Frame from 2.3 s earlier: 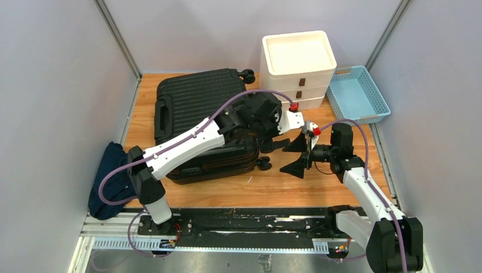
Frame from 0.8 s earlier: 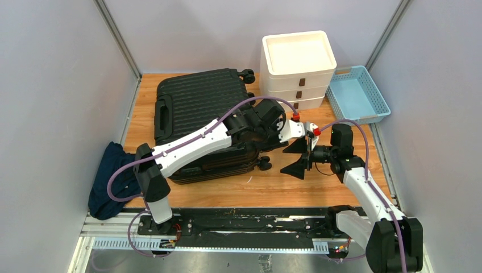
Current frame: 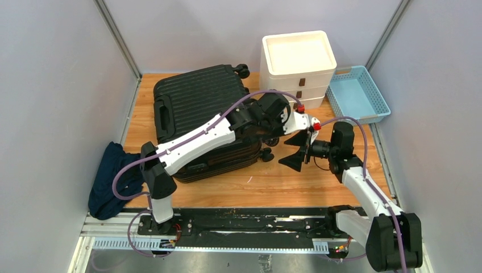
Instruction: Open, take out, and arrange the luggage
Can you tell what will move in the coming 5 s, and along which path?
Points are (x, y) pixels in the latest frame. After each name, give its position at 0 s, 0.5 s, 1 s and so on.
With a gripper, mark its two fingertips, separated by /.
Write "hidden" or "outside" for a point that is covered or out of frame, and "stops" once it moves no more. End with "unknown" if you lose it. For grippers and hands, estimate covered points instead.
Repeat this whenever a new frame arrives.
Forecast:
robot's left gripper: (274, 132)/(274, 132) (274, 116)/(274, 116) (238, 125)/(248, 145) (230, 122)/(243, 147) (230, 122)/(243, 146) (228, 121)/(242, 146) (231, 129)/(238, 155) (232, 135)/(235, 155) (237, 137)/(239, 151) (237, 134)/(241, 151) (229, 133)/(242, 156)
robot's right gripper: (279, 160)/(283, 143) (273, 159)/(277, 141) (265, 150)/(268, 136) (260, 152)/(261, 146) (261, 149)/(261, 149) (262, 151)/(262, 151) (259, 157)/(259, 157) (253, 161)/(253, 161) (246, 165)/(246, 165) (241, 169)/(241, 167) (258, 167)/(255, 156)

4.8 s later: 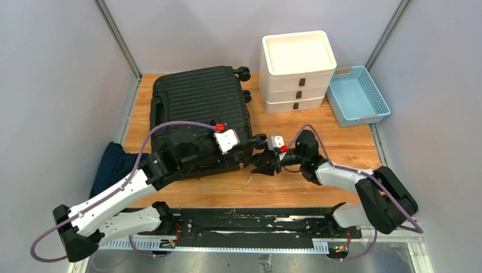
navy blue cloth: (117, 178) (118, 177) (119, 175) (120, 172) (121, 170) (122, 168) (123, 167) (122, 167) (120, 171) (118, 175) (117, 176)
robot's left gripper: (233, 128)/(243, 151) (228, 152)/(240, 169) (235, 174)/(247, 187) (230, 170)/(246, 176) (228, 169)/(243, 171) (229, 168)/(244, 170) (234, 167)/(247, 168) (238, 168)/(250, 171) (237, 152)/(251, 169) (214, 139)/(224, 162) (211, 138)/(219, 155)
robot's right gripper: (250, 171)/(249, 164) (273, 179)/(268, 164) (277, 188)/(272, 173) (278, 188)/(272, 173) (278, 188)/(272, 173) (278, 188)/(272, 173) (278, 188)/(272, 173) (281, 176)/(276, 159) (268, 149)/(263, 126) (260, 151)/(255, 130) (258, 151)/(255, 141)

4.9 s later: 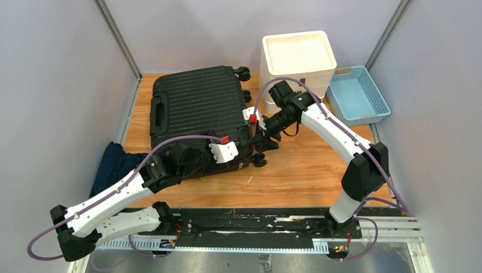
black hard-shell suitcase: (202, 121) (207, 118) (215, 113) stops
robot's left gripper: (210, 137)/(218, 156) (217, 138)/(222, 151) (227, 129)/(233, 142) (210, 126)/(226, 149) (210, 141)/(224, 163) stops
robot's right gripper: (258, 152)/(255, 140) (260, 147)/(258, 137) (271, 146)/(271, 129) (289, 144)/(291, 121) (300, 91)/(305, 66) (303, 79)/(308, 67) (307, 77)/(310, 68) (309, 79)/(309, 77) (307, 84)/(313, 71) (311, 63)/(323, 52) (327, 56)/(335, 55)

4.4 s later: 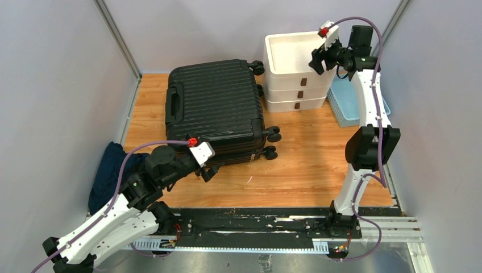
white three-drawer organizer: (300, 72) (300, 72) (300, 72) (302, 81) (302, 92) (303, 102) (303, 105) (305, 98) stops
robot's left gripper: (210, 140)/(224, 162) (210, 140)/(224, 162) (211, 140)/(225, 162) (209, 139)/(223, 162) (212, 140)/(226, 163) (216, 149)/(229, 169) (222, 159)/(231, 171) (224, 160)/(232, 170) (226, 162)/(233, 170) (237, 172)/(248, 180) (244, 165)/(258, 175)
robot's right gripper: (309, 64)/(321, 53) (327, 56)/(336, 54) (332, 56)/(334, 56) (335, 75)/(337, 75) (336, 94)/(352, 93) (308, 105)/(320, 87) (294, 114)/(298, 101) (299, 95)/(299, 95) (294, 88)/(303, 80) (281, 145)/(285, 128) (281, 160)/(282, 139)

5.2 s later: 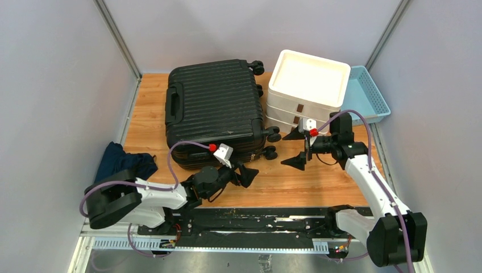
navy blue cloth: (121, 169) (118, 176) (117, 178) (118, 176) (117, 177) (116, 179) (116, 179) (116, 179) (119, 175) (122, 168) (123, 167)
robot's left gripper: (244, 162)/(258, 169) (248, 159)/(262, 162) (251, 154)/(262, 154) (249, 155)/(257, 154) (246, 155)/(259, 154) (246, 157)/(255, 156) (247, 154)/(254, 153) (250, 154)/(250, 154) (241, 158)/(241, 158) (239, 161)/(239, 161) (238, 161)/(238, 161)
robot's right gripper: (281, 162)/(282, 140) (281, 163)/(282, 141) (281, 163)/(282, 141) (281, 164)/(282, 142) (281, 164)/(282, 143) (281, 165)/(282, 144) (281, 166)/(282, 144) (282, 166)/(282, 145) (282, 166)/(282, 145) (268, 141)/(266, 117) (259, 144)/(258, 127)

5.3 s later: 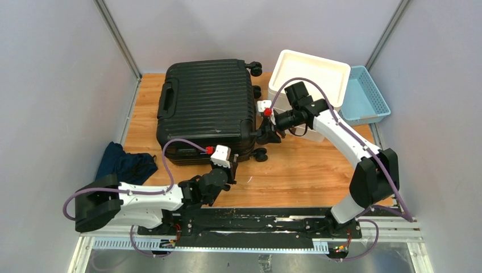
black hard-shell suitcase: (208, 112) (213, 114) (219, 116) stops
navy blue cloth: (123, 167) (122, 168) (120, 173) (120, 173) (122, 168) (118, 175) (118, 177) (120, 174) (121, 169) (119, 175) (118, 179)
robot's left gripper: (236, 162)/(237, 162) (238, 164)/(238, 164) (228, 167)/(228, 167) (234, 169)/(246, 174) (242, 166)/(255, 171) (245, 164)/(253, 166) (248, 163)/(253, 165) (253, 164)/(253, 164) (237, 162)/(237, 162) (222, 163)/(222, 163) (202, 163)/(202, 163)
robot's right gripper: (259, 142)/(258, 132) (265, 146)/(264, 136) (273, 149)/(272, 139) stops

